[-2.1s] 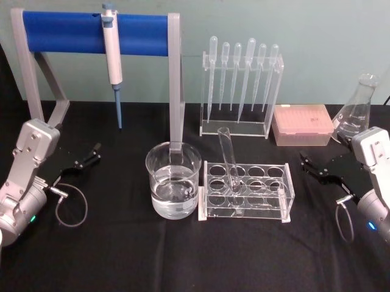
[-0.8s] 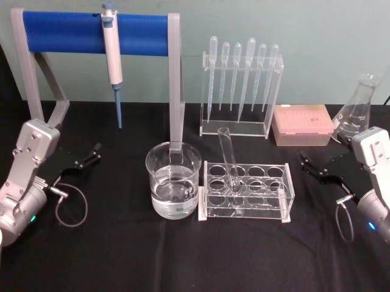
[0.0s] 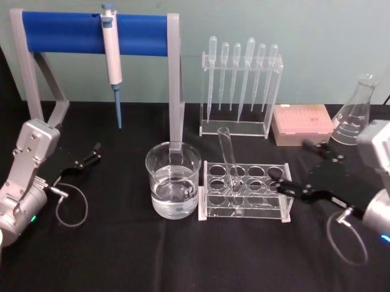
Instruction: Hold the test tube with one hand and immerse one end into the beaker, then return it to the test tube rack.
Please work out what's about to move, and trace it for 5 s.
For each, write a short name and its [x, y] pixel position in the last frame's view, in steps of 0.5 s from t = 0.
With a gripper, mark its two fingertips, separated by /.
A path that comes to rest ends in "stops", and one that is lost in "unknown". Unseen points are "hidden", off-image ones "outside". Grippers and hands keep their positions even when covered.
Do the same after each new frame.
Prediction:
glass test tube: [232, 172] [232, 172] [232, 172] [232, 171] [232, 170] [239, 145] [245, 126] stops
robot's right gripper: [275, 176]/[305, 147] [229, 179]/[253, 149] [214, 171]/[238, 142] [212, 168]/[233, 143] [216, 159]/[226, 147] [227, 132]/[233, 126] [236, 107]/[243, 101] stops

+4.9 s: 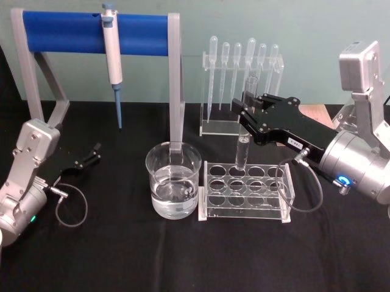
glass test tube: [246, 123] [246, 123] [246, 123] [246, 123] [246, 123] [246, 123] [229, 110] [186, 111] [174, 144] [173, 161] [173, 161]
robot's right gripper: [236, 107]/[243, 101] [236, 107]/[243, 101] [236, 107]/[243, 101] [236, 107]/[243, 101] [236, 107]/[243, 101] [236, 107]/[243, 101] [224, 98]/[231, 92] [168, 90]/[175, 82] [160, 130]/[167, 123] [161, 145]/[168, 139] [161, 146]/[168, 139]

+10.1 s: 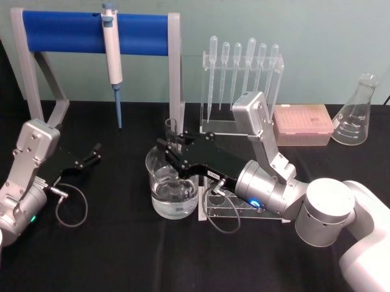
glass test tube: [173, 161] [173, 161] [173, 161] [173, 161] [173, 161] [173, 161] [173, 161] [173, 161] [173, 161] [173, 161] [173, 153]

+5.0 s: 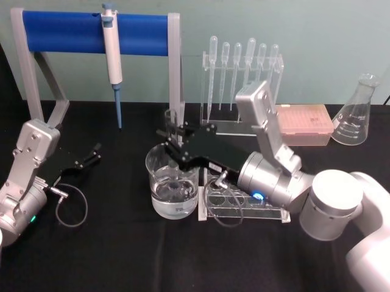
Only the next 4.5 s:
glass test tube: [172, 153] [185, 102] [232, 117] [234, 137] [236, 158] [234, 165] [232, 172] stops
robot's right gripper: [161, 137]/[167, 130] [173, 83]/[181, 76] [222, 101]/[229, 94] [227, 128]/[234, 121] [225, 142]/[232, 135] [222, 153]/[229, 146] [220, 162]/[234, 148] [267, 178]/[297, 156] [307, 157]/[344, 144] [304, 159]/[341, 145]

